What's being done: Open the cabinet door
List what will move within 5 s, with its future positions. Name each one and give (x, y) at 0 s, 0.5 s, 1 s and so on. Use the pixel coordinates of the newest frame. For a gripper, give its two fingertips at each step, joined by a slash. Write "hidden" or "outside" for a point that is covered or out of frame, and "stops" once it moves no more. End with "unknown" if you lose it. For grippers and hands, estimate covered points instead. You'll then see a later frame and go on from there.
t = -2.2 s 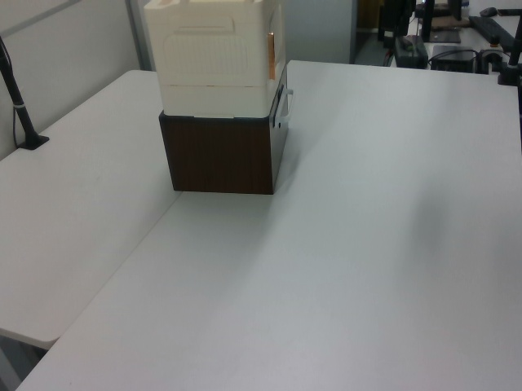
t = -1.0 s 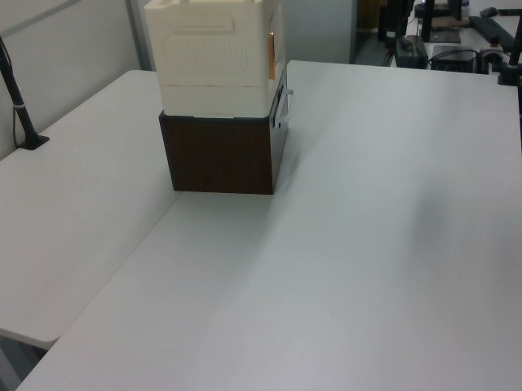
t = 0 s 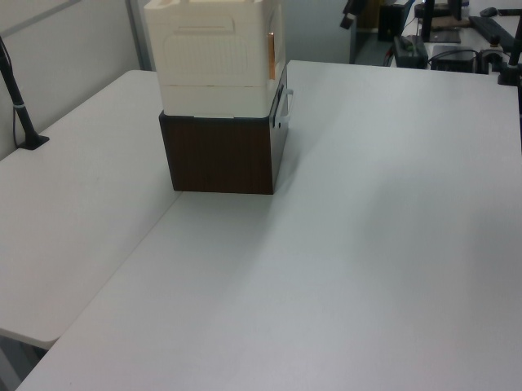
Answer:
gripper: (349, 15)/(347, 29) (315, 22)/(312, 27) (298, 28)/(294, 33) (283, 36)/(279, 42) (277, 36)/(274, 42) (271, 42)/(269, 45) (270, 42)/(269, 44) (272, 42)/(271, 44) (276, 42)/(275, 44) (281, 43)/(280, 45) (293, 42)/(292, 44)

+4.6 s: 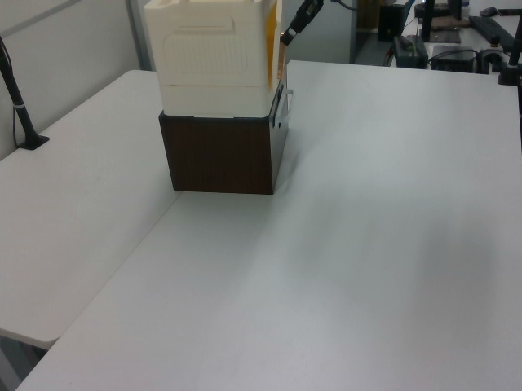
cream cabinet door: (279, 36) (286, 35) (304, 32) (319, 28) (324, 25) (327, 24) (327, 24) (329, 21) stops
gripper: (283, 43)/(282, 44) (297, 41)/(296, 43) (339, 26)/(334, 34) (377, 4)/(370, 13) outside outside/(372, 4) outside/(368, 3) outside outside outside (400, 30)/(391, 43)

